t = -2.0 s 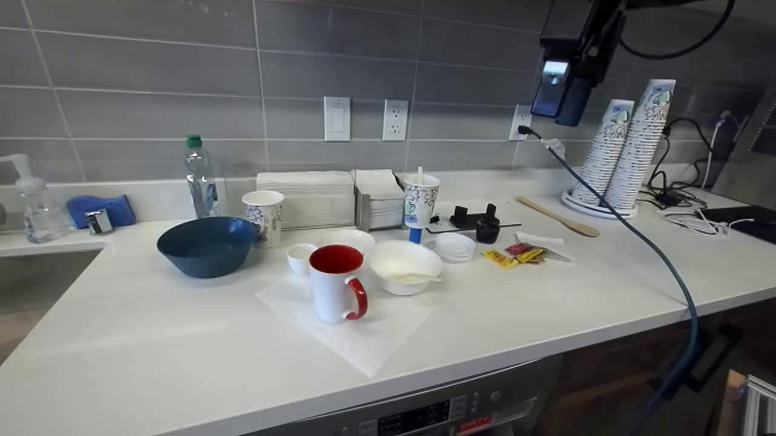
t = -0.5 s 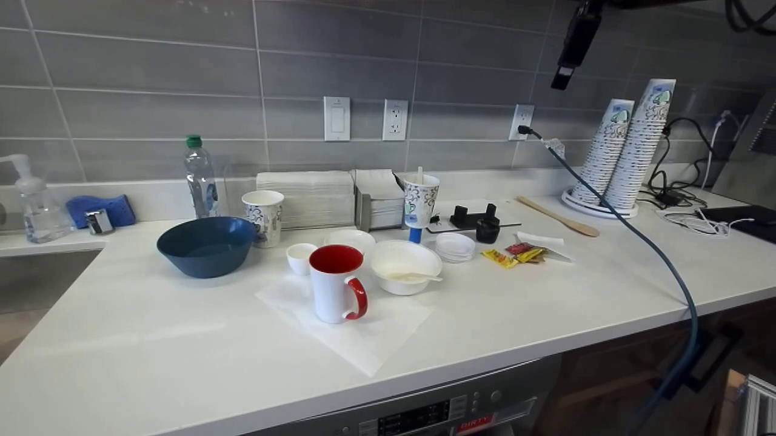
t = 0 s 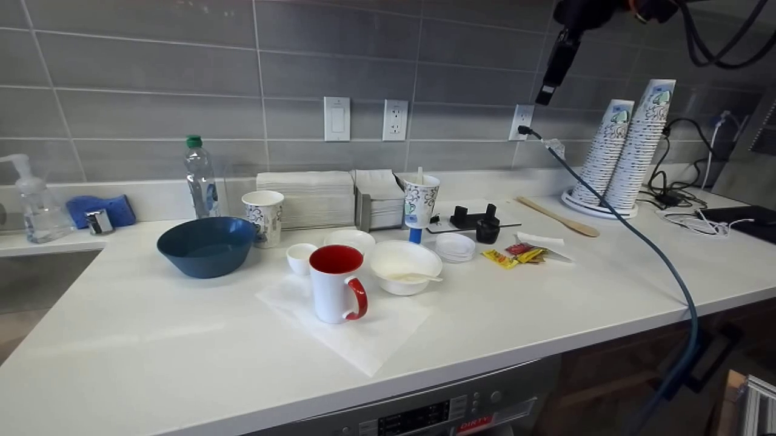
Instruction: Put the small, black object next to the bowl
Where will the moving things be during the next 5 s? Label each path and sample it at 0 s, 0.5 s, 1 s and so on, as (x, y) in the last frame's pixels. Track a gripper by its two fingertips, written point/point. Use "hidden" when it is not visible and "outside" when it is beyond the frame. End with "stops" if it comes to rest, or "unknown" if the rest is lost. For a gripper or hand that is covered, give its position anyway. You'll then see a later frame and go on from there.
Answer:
gripper: (550, 80)/(542, 102) (562, 122)/(557, 151) (528, 139)/(530, 169) (487, 167)/(496, 193) (471, 159)/(480, 185) (469, 162)/(479, 187) (454, 179)/(466, 204) (438, 193)/(450, 212) (436, 203)/(441, 210) (438, 207)/(443, 212) (438, 213)/(443, 218)

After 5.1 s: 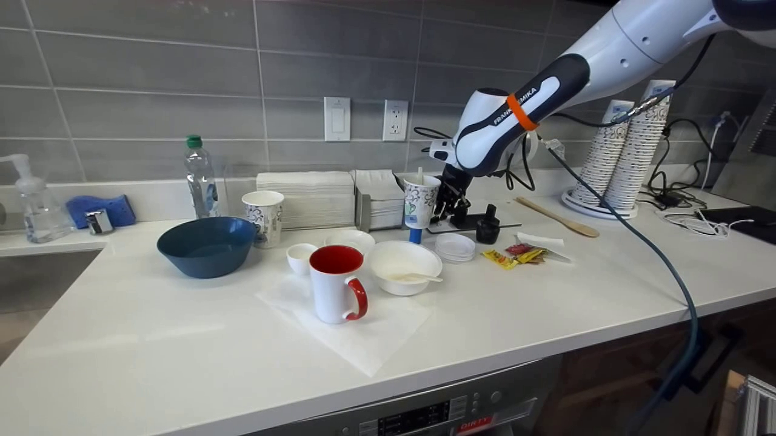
small black binder clip: (434, 219) (433, 216) (449, 211) (470, 212) (483, 217) (483, 221) (480, 227) (475, 240) (467, 263) (462, 267) (456, 270)
gripper: (437, 214)/(443, 219) (435, 211)/(436, 212) (446, 203)/(447, 203) (474, 206)/(474, 206) (492, 212)/(492, 212) (488, 215)/(488, 216) (488, 216)/(488, 217) (481, 238)/(481, 239) (473, 259)/(474, 260) (470, 260)/(470, 261) (460, 263)/(461, 264)

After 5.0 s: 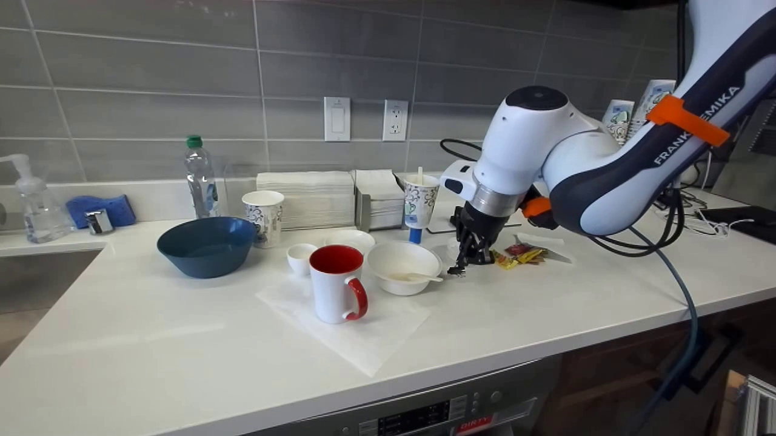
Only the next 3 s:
gripper: (460, 263)/(461, 264) (450, 268)/(451, 269) (442, 261)/(447, 272) (446, 257)/(463, 286) (475, 243)/(492, 281) (482, 230)/(489, 265) (489, 226)/(497, 259)

